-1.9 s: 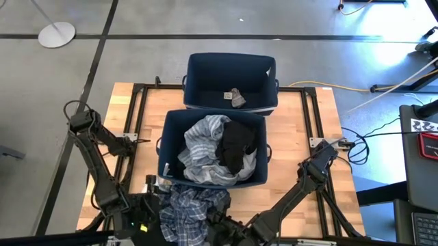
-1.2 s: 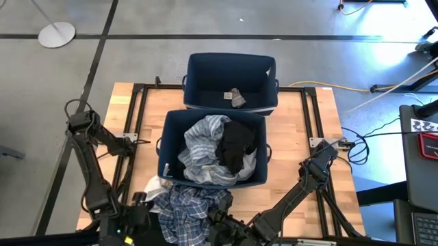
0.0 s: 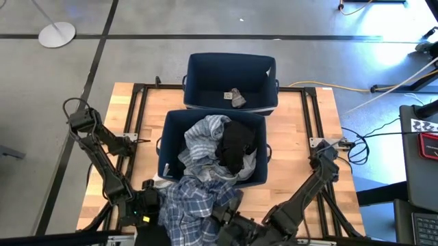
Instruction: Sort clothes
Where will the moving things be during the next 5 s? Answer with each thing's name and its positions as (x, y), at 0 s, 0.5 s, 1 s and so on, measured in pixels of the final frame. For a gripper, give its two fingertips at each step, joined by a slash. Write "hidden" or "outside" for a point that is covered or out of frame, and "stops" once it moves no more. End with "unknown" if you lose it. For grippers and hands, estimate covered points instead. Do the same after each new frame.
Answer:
blue plaid garment: (194, 210) (196, 198) (203, 163) (212, 129) (212, 136) (211, 148) stops
robot's right gripper: (202, 209)/(202, 208) (210, 191)/(211, 189) (222, 148)/(223, 147) (228, 110)/(229, 109) (222, 121)/(223, 120) (215, 131)/(215, 130) (213, 145)/(213, 144) (210, 149)/(211, 148) (208, 149)/(208, 148) (208, 145)/(211, 139) (207, 137)/(210, 130)

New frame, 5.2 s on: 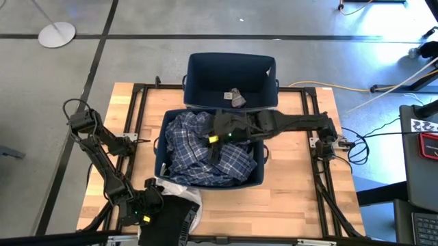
robot's right gripper: (199, 142)/(201, 135) (196, 153)/(198, 146) (200, 152)/(203, 146) (192, 158)/(194, 150) (196, 184)/(197, 174) (200, 214)/(199, 205) (190, 224)/(188, 216) (189, 217)/(187, 208) (192, 243)/(187, 227) (191, 230)/(185, 217) (196, 221)/(188, 212)

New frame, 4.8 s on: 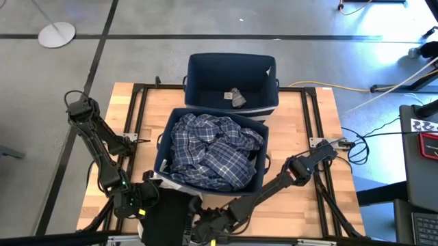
black underwear: (168, 218) (168, 218) (167, 218) (166, 218) (166, 218) (166, 219) (170, 219) (174, 219) (184, 212) (188, 197) (195, 185)
robot's left gripper: (164, 194)/(163, 202) (164, 194)/(163, 202) (164, 194)/(163, 202) (164, 194)/(163, 202) (164, 194)/(163, 202) (164, 194)/(163, 202) (162, 195)/(161, 203) (163, 194)/(161, 202) (163, 193)/(161, 201) (164, 192)/(163, 200) (168, 185)/(167, 193)
robot's right gripper: (195, 222)/(187, 212) (195, 218)/(187, 210) (188, 216)/(182, 207) (184, 216)/(179, 207) (183, 212)/(181, 209) (178, 212)/(177, 211) (179, 211)/(179, 211) (185, 214)/(185, 213) (192, 204)/(192, 203) (197, 181)/(198, 180) (205, 161)/(205, 159)

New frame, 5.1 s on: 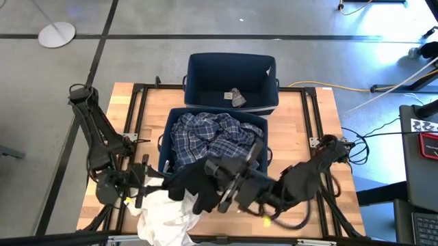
black underwear: (196, 183) (194, 180) (198, 178) (205, 176) (211, 173) (209, 164) (208, 155) (208, 151) (209, 154) stops
robot's left gripper: (168, 180)/(167, 189) (162, 157)/(162, 166) (162, 162)/(161, 171) (163, 156)/(162, 170) (157, 148)/(155, 162) (162, 161)/(161, 175) (159, 170)/(155, 185) stops
robot's right gripper: (206, 159)/(207, 157) (205, 161)/(206, 160) (204, 162)/(205, 160) (204, 162)/(205, 161) (219, 141)/(220, 139) (224, 96)/(225, 95) (206, 123)/(206, 122) (213, 153)/(213, 152) (215, 147)/(215, 146) (211, 153)/(215, 144) (215, 163)/(218, 152)

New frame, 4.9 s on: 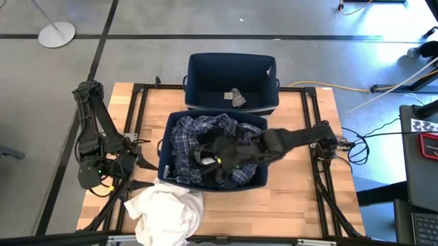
white sock: (145, 202) (145, 202) (145, 202) (147, 202) (163, 199) (171, 199) stops
robot's left gripper: (159, 172)/(155, 186) (154, 180)/(148, 193) (149, 207)/(141, 220) (157, 222)/(149, 236) (170, 205)/(168, 218) (173, 201)/(172, 208) (169, 203)/(169, 205) (165, 194)/(165, 197) (164, 199)/(163, 201) (166, 196)/(166, 199) (165, 203)/(164, 205)
robot's right gripper: (213, 159)/(216, 147) (220, 177)/(223, 164) (217, 214)/(219, 200) (220, 224)/(223, 211) (214, 214)/(218, 202) (214, 215)/(218, 202) (214, 215)/(218, 202) (214, 214)/(217, 202) (208, 216)/(211, 204) (189, 219)/(190, 206) (189, 219)/(189, 207)

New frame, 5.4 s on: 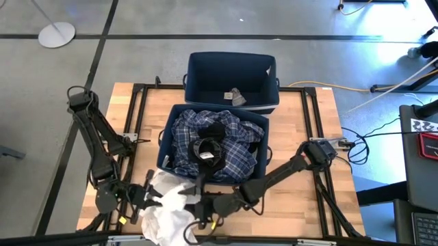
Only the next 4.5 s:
white sock: (171, 198) (174, 199) (175, 198) (178, 186) (189, 148) (202, 92) (227, 69) (235, 69) hidden (243, 100)
robot's left gripper: (167, 201)/(166, 203) (173, 198)/(172, 201) (173, 195)/(172, 200) stops
robot's right gripper: (179, 206)/(178, 195) (179, 203)/(178, 199) (181, 197)/(181, 197) (181, 198)/(181, 197) (195, 150)/(195, 149) (209, 91)/(210, 90) (230, 71)/(230, 71) (241, 73)/(242, 73) (240, 78)/(246, 76) (226, 82)/(236, 75)

